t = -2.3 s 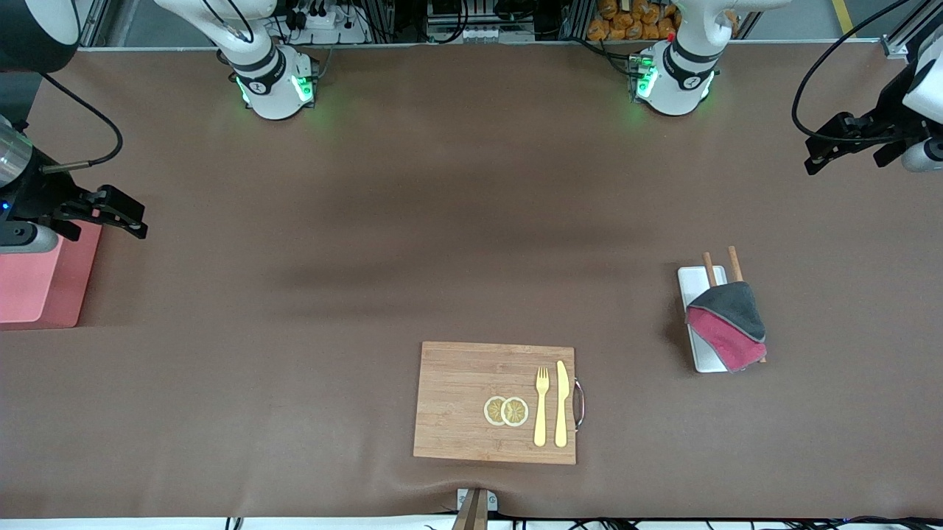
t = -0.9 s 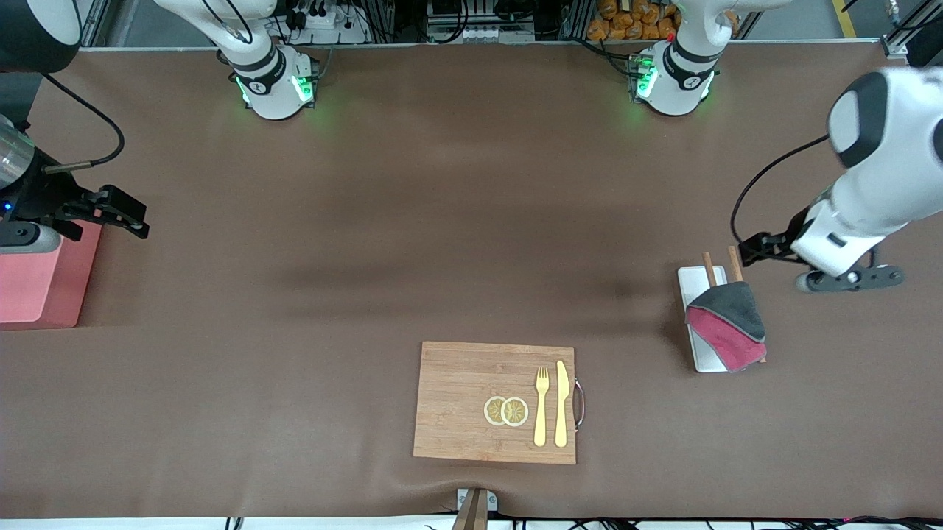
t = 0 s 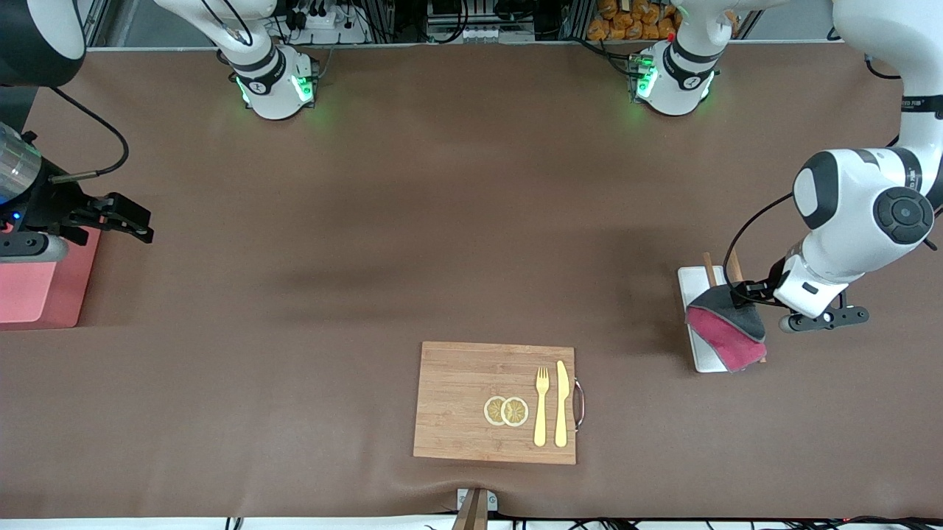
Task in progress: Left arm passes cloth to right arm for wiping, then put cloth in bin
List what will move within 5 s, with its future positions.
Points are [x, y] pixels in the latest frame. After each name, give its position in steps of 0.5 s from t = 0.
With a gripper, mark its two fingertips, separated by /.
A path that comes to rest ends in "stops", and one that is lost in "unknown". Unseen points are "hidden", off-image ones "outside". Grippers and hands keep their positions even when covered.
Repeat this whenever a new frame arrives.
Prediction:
grey and pink cloth: [728, 324] [728, 324] [728, 324] [727, 324] [726, 325] [731, 314] [716, 284] [610, 260] [530, 257] [449, 255] [371, 252]
robot's left gripper: [738, 305]/[775, 300] [737, 308]/[770, 303] [736, 312]/[760, 309] [742, 314]/[756, 312] [750, 313]/[751, 313] [756, 307]/[757, 307] [721, 275]/[722, 275] [610, 244]/[611, 243] [489, 232]/[490, 232] [404, 237]/[405, 236] [366, 239]/[366, 238]
robot's right gripper: [88, 239]/[148, 237] [89, 239]/[149, 237] [89, 240]/[149, 237] [89, 240]/[149, 237] [90, 240]/[149, 238] [88, 240]/[147, 239] [98, 233]/[155, 238] [180, 200]/[224, 223] [250, 193]/[273, 234] [298, 202]/[316, 251] [327, 212]/[344, 261]

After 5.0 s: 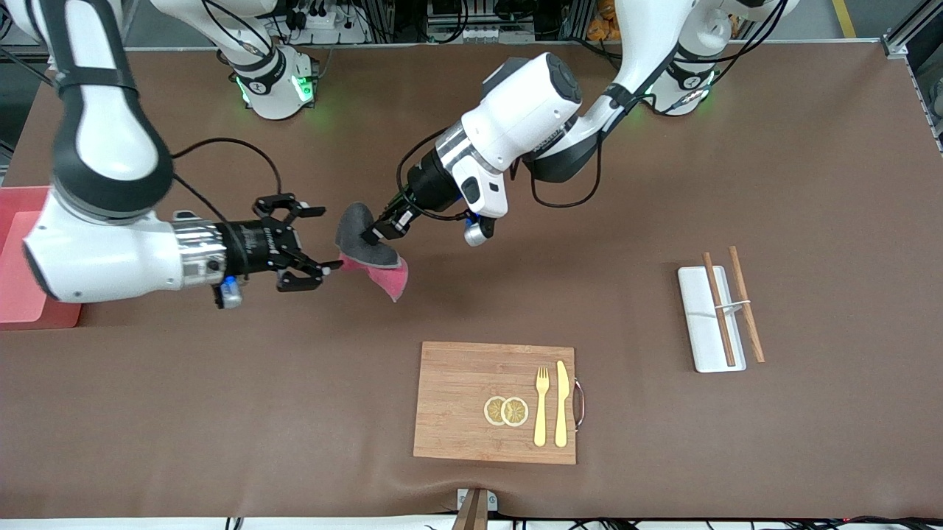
grey and pink cloth: [371, 252] [367, 249] [360, 246] [340, 262] [333, 285] [294, 304] [209, 316] [124, 328] [196, 316] [276, 304] [356, 291]
robot's left gripper: [367, 239]/[367, 238] [355, 236]/[355, 236] [358, 244]/[359, 242] [410, 260]/[423, 232] [531, 271]/[562, 239] [647, 271]/[695, 249] [715, 260]/[770, 245] [758, 243]/[817, 230] [769, 230]/[830, 217] [794, 213]/[855, 199] [782, 215]/[842, 202]
robot's right gripper: [325, 212]/[341, 260] [358, 225]/[372, 265] [368, 242]/[370, 246] [333, 260]/[335, 263] [329, 297]/[332, 298] [289, 319]/[292, 319] [183, 327]/[185, 326] [110, 332]/[113, 331] [185, 328]/[189, 327] [279, 321]/[282, 321] [368, 295]/[371, 295]

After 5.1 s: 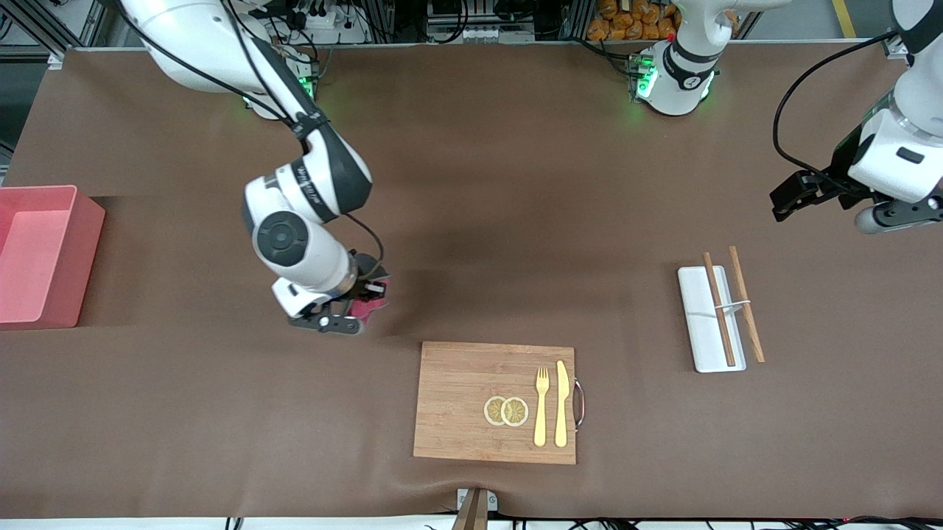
grey and pink cloth: [365, 290] [253, 308] [138, 318] [31, 298] [4, 293] [13, 292] [23, 292] stops
robot's right gripper: [363, 296]/[366, 296] [272, 326]/[275, 326] [131, 325]/[134, 325] [14, 296]/[18, 294] outside outside/[21, 292] outside/[22, 281] outside/[17, 280] [50, 308]/[97, 299] [95, 285]/[146, 290] [66, 267]/[121, 274]

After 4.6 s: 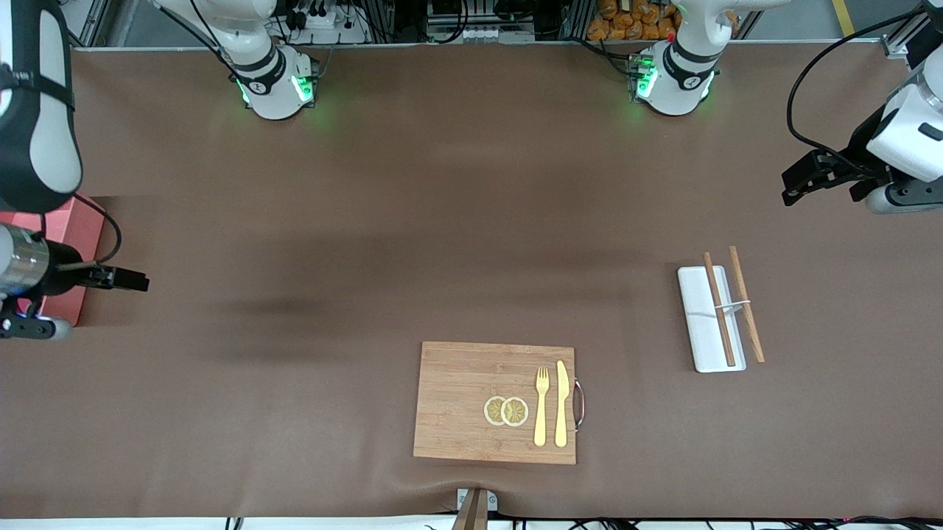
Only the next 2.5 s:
robot's left gripper: [788, 201]/[849, 196] [789, 202]/[850, 197] [789, 202]/[851, 197] [789, 202]/[850, 197] [788, 201]/[850, 197] [798, 185]/[862, 180]
robot's right gripper: [91, 279]/[143, 285] [59, 261]/[115, 268] [24, 237]/[83, 242] [9, 232]/[71, 233] [14, 223]/[74, 224] [19, 219]/[79, 220]

